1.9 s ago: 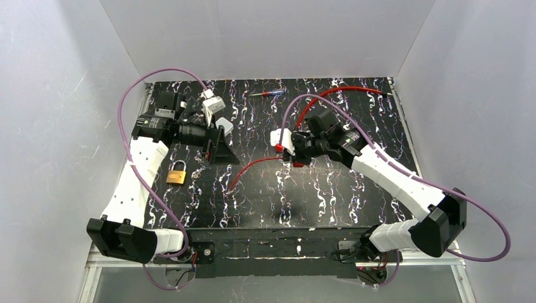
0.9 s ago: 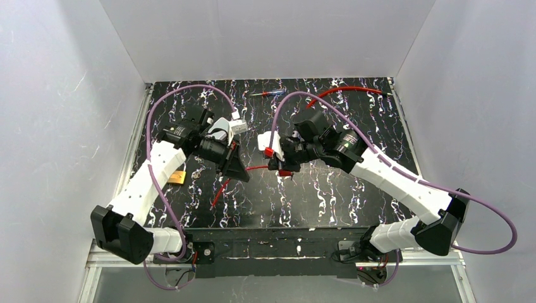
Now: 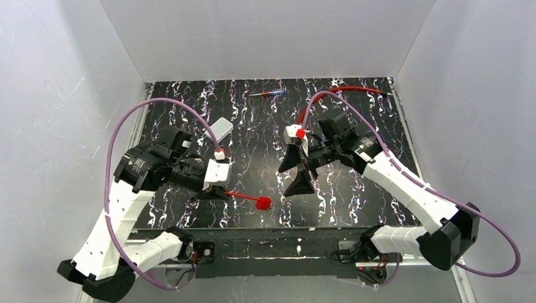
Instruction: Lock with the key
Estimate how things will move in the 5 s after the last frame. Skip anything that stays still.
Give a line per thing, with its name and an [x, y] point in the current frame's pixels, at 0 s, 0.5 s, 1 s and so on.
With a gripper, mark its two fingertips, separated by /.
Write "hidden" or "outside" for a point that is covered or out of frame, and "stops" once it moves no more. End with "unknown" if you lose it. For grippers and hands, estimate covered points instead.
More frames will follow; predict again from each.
red cable lock: [238, 199] [239, 187] [240, 184] [242, 182] [243, 180] [249, 163] [253, 144] stops
left gripper: [229, 198]/[228, 193] [235, 186]/[234, 181] [239, 180]/[238, 176] [234, 179]/[233, 175] [227, 178]/[227, 173] [235, 164]/[234, 161] [246, 151]/[245, 149] [254, 150]/[252, 147] stops
right gripper: [284, 196]/[278, 172] [277, 207]/[271, 182] [271, 206]/[270, 186] [272, 202]/[272, 186] [274, 198]/[275, 184] [266, 183]/[268, 172] [256, 167]/[260, 157] [252, 166]/[256, 157] [253, 167]/[257, 158] stops

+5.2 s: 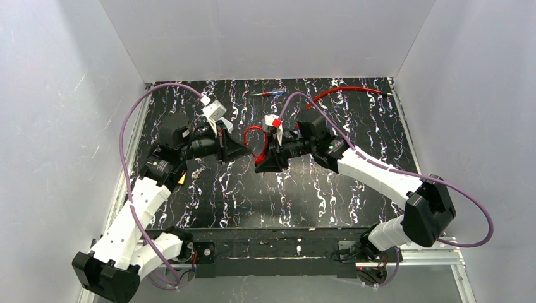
red cable lock: [255, 145] [255, 145] [258, 149] [258, 155] [258, 158] [258, 161] [256, 158] [255, 153] [258, 152] [254, 154] [250, 154]
left gripper: [252, 152]/[250, 150] [252, 153]/[250, 151] [254, 158]/[253, 155] [255, 163]/[254, 160] [257, 167]/[255, 165] [258, 171]/[256, 169] [256, 169]/[254, 166] [255, 163]/[253, 160] [255, 160]/[252, 155] [257, 161]/[255, 157] [260, 163]/[258, 160]
right gripper: [255, 172]/[258, 162] [255, 172]/[258, 162] [260, 176]/[262, 165] [262, 182]/[263, 172] [263, 184]/[264, 173] [264, 187]/[264, 176] [262, 185]/[262, 174] [258, 180]/[260, 169] [260, 179]/[262, 168] [260, 179]/[261, 166] [260, 176]/[259, 162]

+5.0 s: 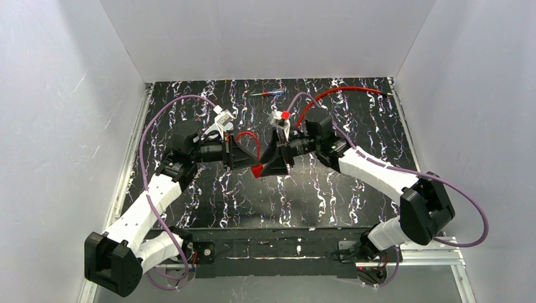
red cable lock: [250, 154] [250, 153] [250, 152] [251, 152] [253, 145] [261, 117] [271, 101] [271, 104] stops
small metal keys: hidden hidden hidden hidden hidden [257, 144] [261, 126] [259, 128] [257, 128] [259, 129] [262, 131]
left gripper: [260, 163]/[258, 160] [260, 163]/[258, 159] [258, 161]/[257, 158] [258, 159]/[255, 155] [255, 153]/[254, 151] [252, 144]/[250, 140] [251, 135]/[249, 132] [258, 134]/[255, 128] stops
right gripper: [260, 176]/[259, 162] [259, 176]/[259, 162] [257, 178]/[258, 165] [257, 177]/[259, 166] [258, 169]/[260, 160] [257, 141]/[261, 135] [260, 122]/[264, 117] [258, 123]/[263, 118] [256, 123]/[261, 118] [257, 124]/[262, 120] [259, 127]/[263, 122]

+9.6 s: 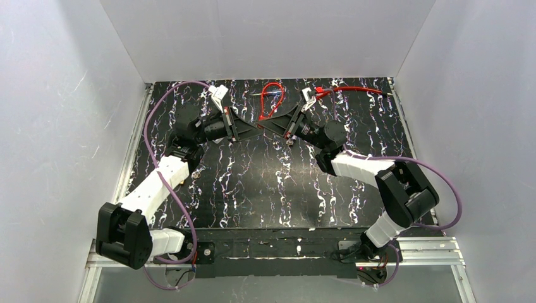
red cable lock: [271, 102] [268, 106] [267, 106] [271, 99] [273, 105] [274, 121] [259, 142] [248, 156] [238, 168] [227, 180] [223, 179]
small metal keys: [258, 127] [258, 132] [259, 141] [264, 158] [269, 200] stops
left gripper: [262, 132]/[258, 127] [262, 137]/[259, 133] [262, 144]/[260, 140] [263, 156]/[260, 152] [258, 146]/[255, 142] [244, 139]/[241, 135] [242, 136]/[240, 132] [237, 147]/[235, 143] [231, 158]/[229, 155] [224, 170]/[222, 167] [220, 167]/[217, 166]
right gripper: [257, 123]/[261, 119] [256, 127]/[260, 123] [256, 127]/[260, 123] [258, 120]/[263, 116] [262, 127]/[266, 123] [267, 144]/[270, 138] [258, 166]/[260, 159] [257, 174]/[261, 165] [258, 179]/[262, 168] [267, 188]/[271, 170] [274, 199]/[270, 182]

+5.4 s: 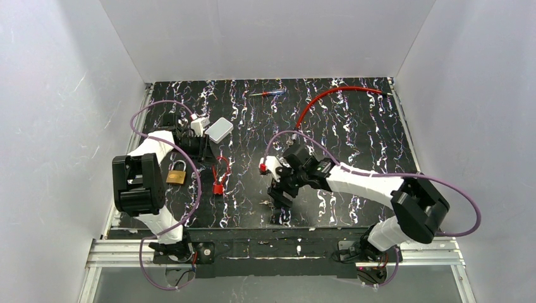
small metal keys: [267, 203] hidden hidden hidden hidden hidden [229, 184] stops
left gripper: [217, 163]/[213, 165] [216, 153]/[212, 152] [214, 140]/[210, 134] [215, 138]/[211, 132] [212, 136]/[209, 131] stops
right gripper: [279, 208]/[268, 193] [270, 210]/[259, 202] [263, 214]/[253, 210] [264, 208]/[257, 206] [245, 191]/[240, 188] [231, 182]/[228, 179] [230, 181]/[224, 175] [250, 167]/[239, 160] [290, 133]/[279, 135] [296, 129]/[288, 129] [293, 125]/[286, 124]

